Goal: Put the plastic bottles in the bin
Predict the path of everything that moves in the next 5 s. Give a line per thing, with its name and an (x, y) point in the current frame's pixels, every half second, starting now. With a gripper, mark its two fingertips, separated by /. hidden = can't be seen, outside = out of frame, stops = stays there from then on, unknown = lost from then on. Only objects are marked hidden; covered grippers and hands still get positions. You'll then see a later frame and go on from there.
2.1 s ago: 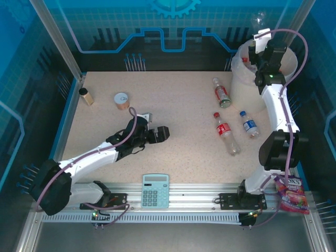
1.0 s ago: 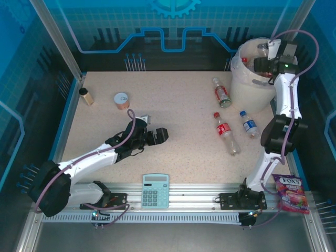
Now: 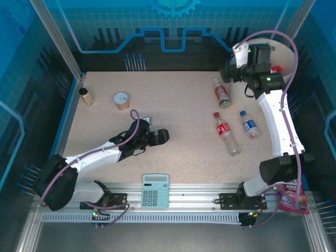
red-capped cola bottle: (227, 134) (227, 134) (227, 134) (226, 135) (222, 129) (229, 66) (248, 37) (252, 44) (255, 51) stops
robot's right gripper: (225, 71)/(245, 63) (218, 124)/(235, 118) (216, 134)/(232, 130) (218, 136)/(229, 133) (214, 124)/(223, 123) (224, 67)/(234, 64) (245, 36)/(255, 33) (246, 46)/(256, 43) (253, 53)/(263, 50) (249, 60)/(265, 57) (253, 53)/(268, 52)

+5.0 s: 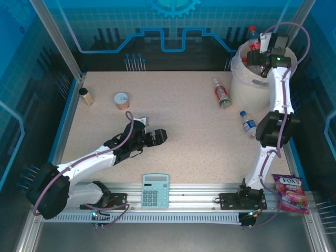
red-capped cola bottle: (255, 51) (255, 51) (258, 49) (262, 46) (264, 51) (264, 59) (264, 62) stops
robot's right gripper: (251, 57)/(267, 55) (252, 52)/(268, 50) (252, 55)/(263, 54) (257, 50)/(267, 49) (260, 58)/(270, 56) (257, 61)/(273, 58) (253, 55)/(271, 51) (242, 109)/(258, 106) (241, 119)/(260, 118) (240, 124)/(258, 124) (239, 129)/(250, 129)

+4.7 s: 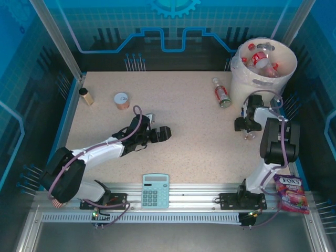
small blue-label bottle: (247, 125) (242, 123) (241, 86) (255, 50) (253, 52) (250, 66) stops
white-capped red-label bottle: (222, 93) (222, 93) (222, 93) (222, 93) (222, 93) (222, 93) (221, 93) (221, 93) (220, 94) (215, 97) (210, 100)
robot's left gripper: (154, 135)/(169, 132) (154, 135)/(169, 132) (154, 135)/(168, 132) (151, 135)/(166, 132) (149, 134)/(164, 131) (148, 135)/(163, 132) (148, 136)/(163, 133) (148, 136)/(163, 132) (143, 138)/(158, 134) stops
robot's right gripper: (239, 129)/(252, 128) (235, 127)/(245, 126) (229, 83)/(240, 81) (251, 50)/(262, 48) (245, 56)/(256, 53) (247, 52)/(262, 48) (240, 56)/(253, 52) (205, 69)/(217, 63) (202, 91)/(214, 84) (210, 91)/(224, 84) (205, 103)/(219, 97)

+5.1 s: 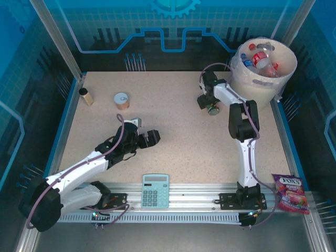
white-capped red-label bottle: (209, 100) (209, 96) (209, 91) (226, 74) (261, 44) (276, 43) (275, 52) (274, 58) stops
robot's left gripper: (142, 139)/(158, 135) (142, 139)/(158, 135) (142, 139)/(158, 135) (144, 140)/(159, 136) (145, 138)/(160, 134) (145, 137)/(160, 134) (144, 139)/(159, 135) (145, 140)/(160, 137) (146, 139)/(161, 135) (146, 138)/(161, 134) (134, 126)/(151, 123)
robot's right gripper: (204, 105)/(217, 99) (205, 103)/(216, 100) (205, 103)/(215, 100) (210, 75)/(221, 71) (259, 51)/(273, 48) (271, 49)/(285, 47) (268, 53)/(282, 51) (266, 52)/(286, 51) (268, 49)/(283, 49) (263, 55)/(276, 56) (262, 51)/(281, 51)

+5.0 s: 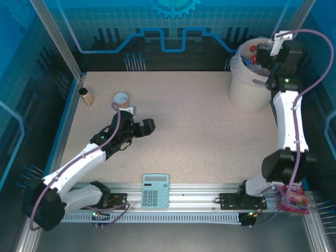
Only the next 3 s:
robot's left gripper: (135, 126)/(152, 123) (105, 124)/(125, 121) (93, 131)/(111, 127) (99, 121)/(116, 118) (101, 118)/(119, 116) (101, 118)/(118, 116) (111, 116)/(128, 116)
robot's right gripper: (262, 50)/(282, 51) (215, 103)/(236, 97) (216, 125)/(234, 121) (217, 119)/(235, 117) stops

